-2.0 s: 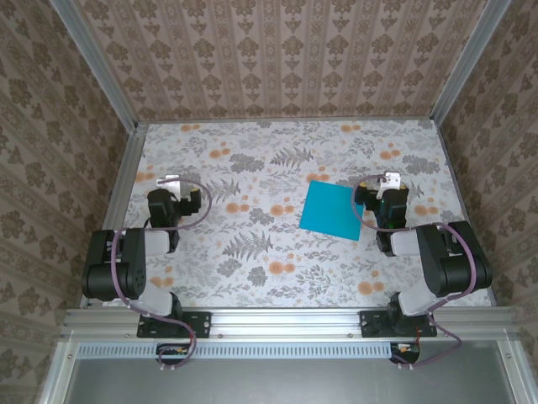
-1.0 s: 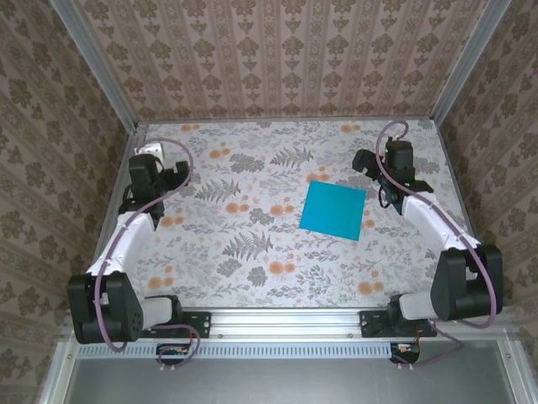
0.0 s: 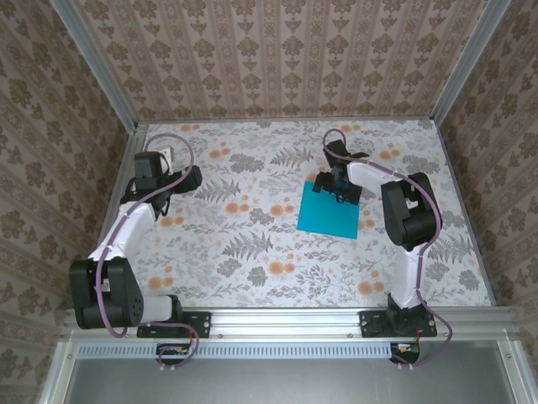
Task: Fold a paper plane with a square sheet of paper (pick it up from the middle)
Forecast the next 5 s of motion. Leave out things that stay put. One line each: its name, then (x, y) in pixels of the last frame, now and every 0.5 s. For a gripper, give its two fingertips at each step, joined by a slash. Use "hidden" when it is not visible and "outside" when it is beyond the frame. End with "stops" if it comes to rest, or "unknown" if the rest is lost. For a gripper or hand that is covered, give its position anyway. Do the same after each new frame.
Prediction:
teal paper sheet: (330, 210) (298, 219) (297, 221) (297, 221) (297, 221) (297, 221) (297, 221) (297, 219) (275, 212) (280, 210) (282, 213)
robot's left gripper: (166, 178)/(194, 173) (171, 181)/(198, 175) (182, 185)/(208, 178) (184, 188)/(210, 180) (184, 189)/(210, 181) (184, 189)/(210, 181) (184, 189)/(210, 181) (184, 189)/(210, 181) (199, 191)/(218, 184) (236, 199)/(244, 196) (269, 197)/(272, 197)
robot's right gripper: (320, 191)/(346, 200) (284, 201)/(311, 204) (287, 212)/(315, 207) (281, 220)/(308, 213) (281, 221)/(308, 216) (282, 219)/(310, 216) (283, 219)/(310, 217) (285, 218)/(307, 217) (271, 209)/(277, 210) (279, 206)/(284, 209) (283, 210)/(287, 212)

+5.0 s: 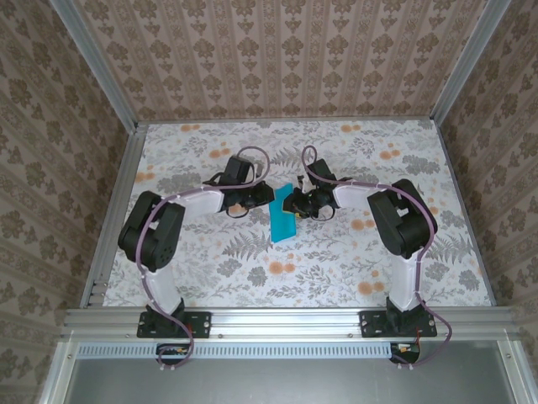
robot's left gripper: (270, 198)/(272, 197) (273, 202)/(274, 202) (275, 204)/(275, 204) (276, 203)/(276, 202) (270, 196)/(277, 193) (253, 198)/(263, 194) (254, 198)/(262, 194) (262, 200)/(268, 197) (262, 203)/(267, 201) (263, 203)/(268, 201) (273, 204)/(277, 203)
robot's right gripper: (283, 210)/(287, 212) (285, 212)/(290, 214) (284, 210)/(295, 214) stops

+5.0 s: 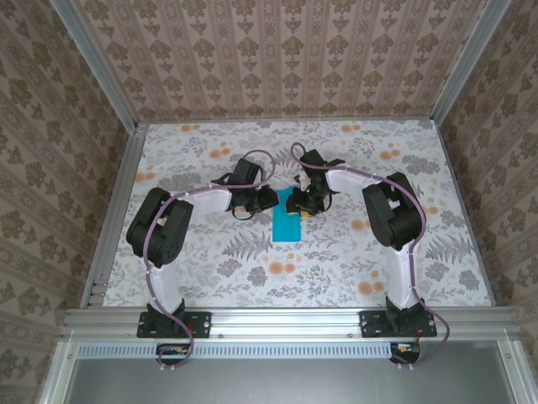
robot's right gripper: (289, 214)/(298, 216) (289, 214)/(298, 216) (289, 214)/(298, 216) (288, 213)/(298, 215) (290, 200)/(300, 203) (289, 209)/(292, 210) (295, 213)/(297, 213) (291, 213)/(293, 214) (293, 216)/(295, 217) (293, 227)/(295, 227) (293, 237)/(295, 237)

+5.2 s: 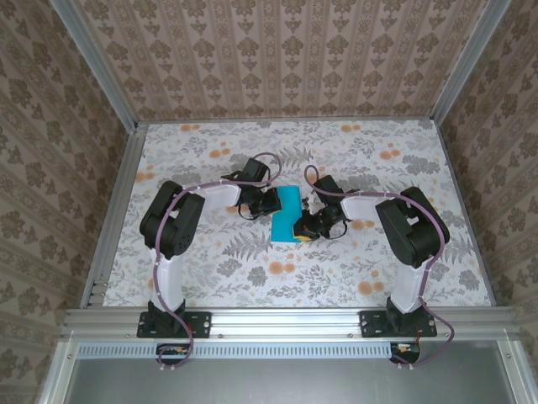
robot's left gripper: (277, 211)/(278, 211) (277, 211)/(278, 211) (277, 211)/(278, 211) (277, 211)/(278, 211) (277, 211)/(278, 211) (277, 211)/(278, 211) (277, 211)/(278, 211) (277, 210)/(278, 210) (278, 205)/(280, 205) (266, 207)/(270, 206) (264, 220)/(267, 219)
robot's right gripper: (293, 237)/(295, 238) (294, 239)/(296, 239) (287, 202)/(289, 203) (293, 205)/(295, 206) (294, 197)/(296, 198) (295, 188)/(296, 189) (298, 188)/(299, 189) (300, 201)/(302, 202) (291, 224)/(294, 226) (281, 224)/(283, 225) (278, 210)/(281, 212)

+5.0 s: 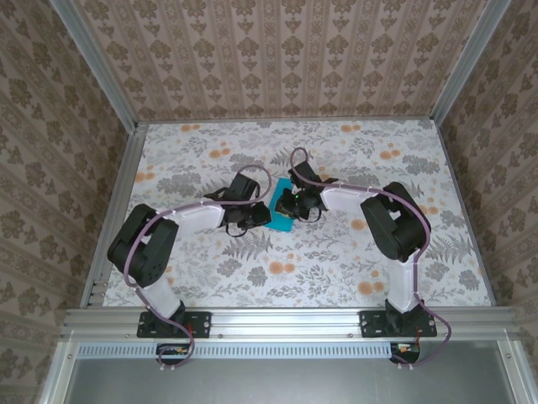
robot's left gripper: (263, 220)/(267, 219) (279, 216)/(282, 215) (290, 214)/(293, 213) (296, 218)/(299, 217) (294, 222)/(297, 222) (293, 223)/(295, 223) (293, 223)/(294, 223) (292, 223)/(293, 223) (291, 223)/(291, 223) (289, 225)/(289, 225) (288, 226)/(288, 226)
robot's right gripper: (278, 211)/(281, 212) (292, 188)/(295, 190) (298, 191)/(300, 193) (306, 201)/(308, 202) (306, 201)/(308, 203) (306, 201)/(309, 203) (301, 200)/(302, 201) (296, 213)/(297, 213) (296, 216)/(297, 216) (297, 214)/(298, 215) (305, 204)/(306, 204)

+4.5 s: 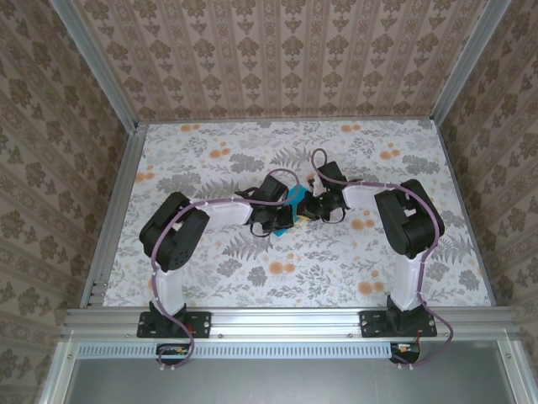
robot's left gripper: (289, 225)/(289, 225) (288, 226)/(288, 226) (288, 226)/(288, 226) (287, 227)/(287, 227) (287, 227)/(287, 227) (284, 231)/(285, 231) (280, 236)/(281, 236) (268, 239)/(270, 239) (285, 216)/(286, 215) (281, 230)/(283, 229) (279, 240)/(281, 240)
robot's right gripper: (297, 214)/(298, 215) (305, 204)/(306, 204) (318, 193)/(319, 193) (312, 194)/(313, 195) (303, 210)/(304, 210) stops

